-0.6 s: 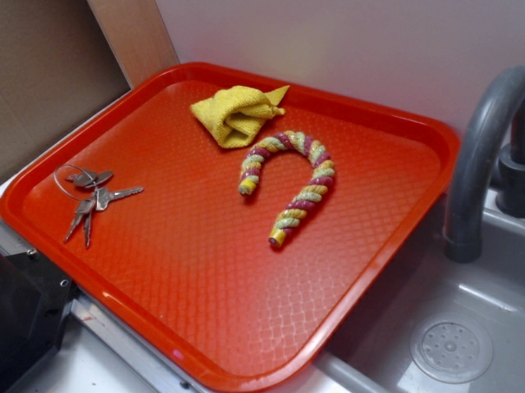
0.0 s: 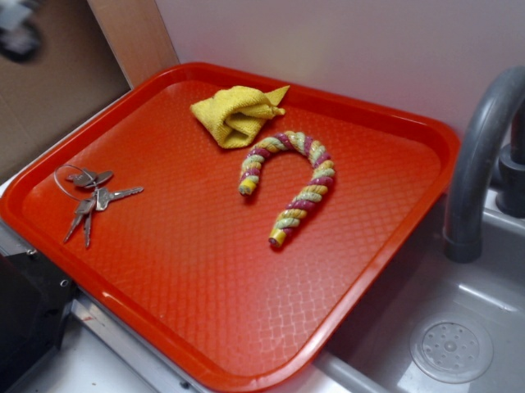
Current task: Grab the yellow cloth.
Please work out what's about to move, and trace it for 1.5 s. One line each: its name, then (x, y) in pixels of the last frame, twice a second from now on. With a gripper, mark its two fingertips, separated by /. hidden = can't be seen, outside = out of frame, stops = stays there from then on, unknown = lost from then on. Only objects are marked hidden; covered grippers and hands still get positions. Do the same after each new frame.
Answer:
yellow cloth: (236, 115) (233, 117) (219, 129) (205, 140)
robot's right gripper: outside/(28, 52) (189, 81)/(209, 115) (238, 88)/(249, 118) (205, 130)/(212, 142)

